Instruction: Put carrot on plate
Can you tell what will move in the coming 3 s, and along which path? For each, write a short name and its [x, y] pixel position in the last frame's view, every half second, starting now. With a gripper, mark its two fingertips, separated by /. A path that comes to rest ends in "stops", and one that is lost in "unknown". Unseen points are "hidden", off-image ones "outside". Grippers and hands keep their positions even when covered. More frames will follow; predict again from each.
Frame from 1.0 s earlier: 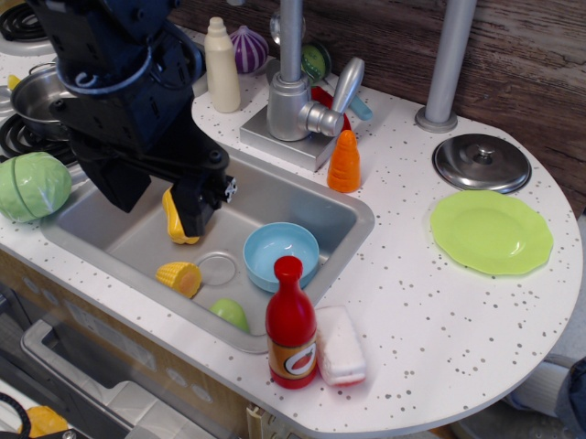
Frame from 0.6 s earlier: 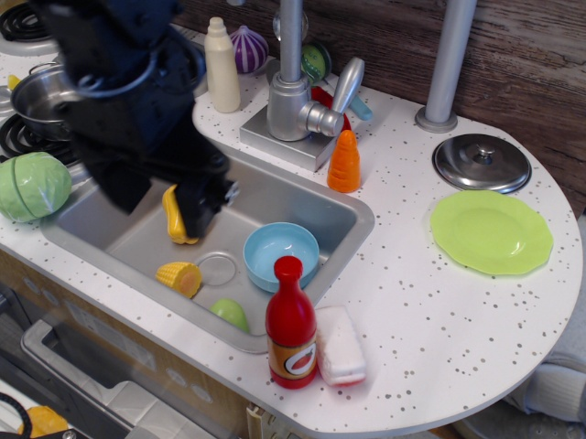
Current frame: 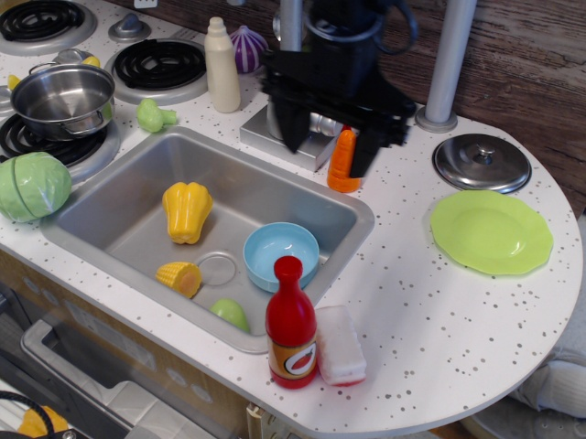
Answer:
orange toy carrot: [344, 164] [344, 164] [344, 164] [344, 164] [367, 161] [441, 188] [515, 216]
black robot gripper: [293, 151]/[357, 177] [329, 150]/[382, 172] [319, 144]/[367, 164] [323, 162]/[360, 174] [344, 164]/[379, 177] [417, 190]/[455, 204] [489, 217]/[531, 231]

